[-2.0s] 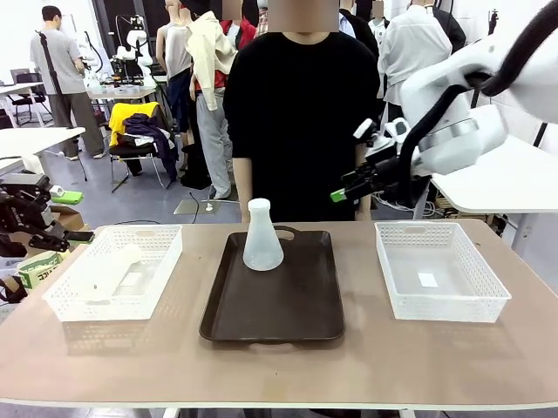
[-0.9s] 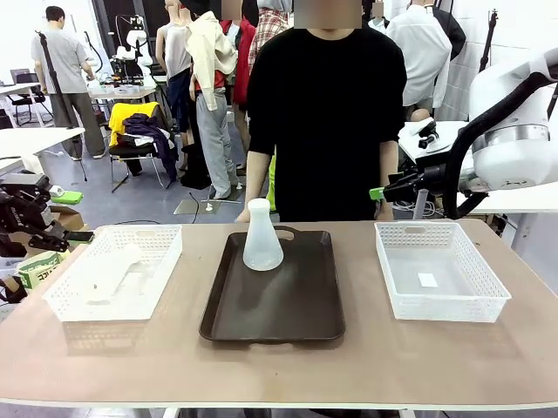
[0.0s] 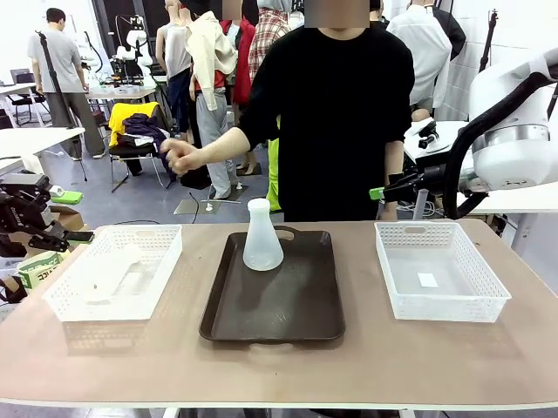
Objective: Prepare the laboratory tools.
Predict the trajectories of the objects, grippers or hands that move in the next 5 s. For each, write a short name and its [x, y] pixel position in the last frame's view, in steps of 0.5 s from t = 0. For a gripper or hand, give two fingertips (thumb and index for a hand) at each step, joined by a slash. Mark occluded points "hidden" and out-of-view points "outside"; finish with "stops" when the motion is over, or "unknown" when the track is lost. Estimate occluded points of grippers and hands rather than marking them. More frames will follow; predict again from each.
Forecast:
hand on the left: [169, 144]/[161, 149] [168, 173]/[152, 184] [167, 196]/[145, 212] [170, 196]/[148, 212] [166, 195]/[144, 211] [162, 196]/[140, 211] [166, 197]/[145, 213] [172, 197]/[152, 214] [203, 197]/[189, 211] [250, 195]/[247, 203] [265, 207]/[260, 219]
hand on the right: [381, 219]/[385, 232] [380, 219]/[384, 232] [377, 218]/[381, 231] [371, 218]/[375, 231] [370, 218]/[373, 231] [368, 218]/[371, 231] [366, 218]/[370, 231] [365, 218]/[368, 231] [366, 218]/[370, 231] [370, 218]/[373, 232] [372, 219]/[376, 232]
robot's left gripper: [81, 202]/[93, 238] [81, 202]/[93, 238] [81, 202]/[93, 238] [84, 202]/[87, 228] [111, 215]/[90, 212] [119, 237]/[95, 224] [134, 241]/[111, 231] [138, 250]/[115, 243] [142, 255]/[118, 249] [143, 258]/[119, 251] [144, 259]/[122, 253]

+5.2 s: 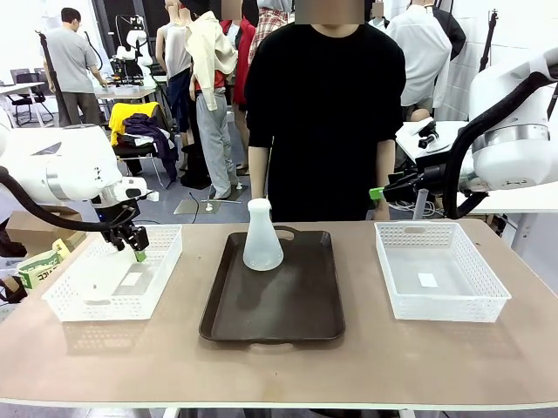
translucent plastic conical flask: [104, 273] [102, 273] [102, 273] [102, 273] [102, 273] [102, 273] [101, 256] [90, 238] [81, 225] [95, 219] [155, 200]
hand on the left: [268, 214]/[262, 228] [275, 219]/[267, 231] [276, 219]/[268, 231] [277, 219]/[269, 231] [279, 219]/[271, 231] [280, 219]/[273, 231] [283, 219]/[277, 230] [281, 218]/[275, 229] [276, 217]/[270, 228] [269, 217]/[264, 228] [265, 217]/[260, 228]
hand on the right: [373, 219]/[377, 232] [375, 219]/[378, 233] [375, 219]/[378, 233] [376, 219]/[380, 233] [377, 219]/[380, 232] [361, 201]/[365, 211] [340, 170]/[337, 180] [313, 200]/[311, 221] [307, 210]/[307, 234] stops
robot's left gripper: [142, 261]/[125, 256] [142, 261]/[128, 257] [143, 262]/[128, 258] [143, 262]/[128, 258] [143, 262]/[128, 258] [143, 262]/[128, 258] [144, 239]/[128, 235] [135, 221]/[118, 216] [128, 194]/[111, 189] [131, 195]/[115, 190] [201, 160]/[191, 150]

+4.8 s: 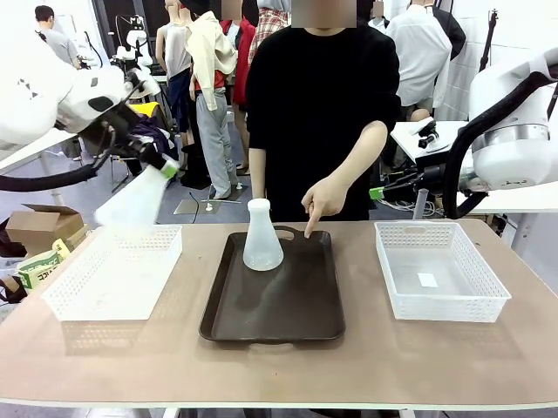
translucent plastic conical flask: [134, 200] [186, 199] [193, 202] [228, 239] [255, 253] [263, 254] [266, 260] [267, 266] [269, 273] [269, 277] [269, 278]
hand on the left: [266, 217]/[261, 228] [264, 217]/[259, 228] [263, 217]/[258, 228] [264, 217]/[259, 228] [274, 222]/[278, 233] [282, 226]/[291, 237] [283, 227]/[292, 238] [283, 227]/[292, 239] [276, 223]/[277, 235] [268, 221]/[264, 233] [263, 222]/[259, 234]
hand on the right: [306, 212]/[307, 238] [307, 210]/[306, 237] [306, 208]/[305, 237] [308, 207]/[306, 235] [309, 207]/[307, 236] [311, 209]/[309, 238] [311, 208]/[309, 237] [310, 208]/[307, 237] [314, 199]/[312, 224] [326, 198]/[325, 219] [340, 207]/[341, 224]
robot's left gripper: [170, 175]/[156, 167] [226, 163]/[223, 150] [223, 168]/[222, 156] [253, 201]/[255, 186] [275, 234]/[279, 217] [277, 224]/[282, 209] [281, 232]/[286, 218] [281, 242]/[287, 228] [279, 246]/[286, 231] [270, 254]/[281, 230] [264, 262]/[278, 241]

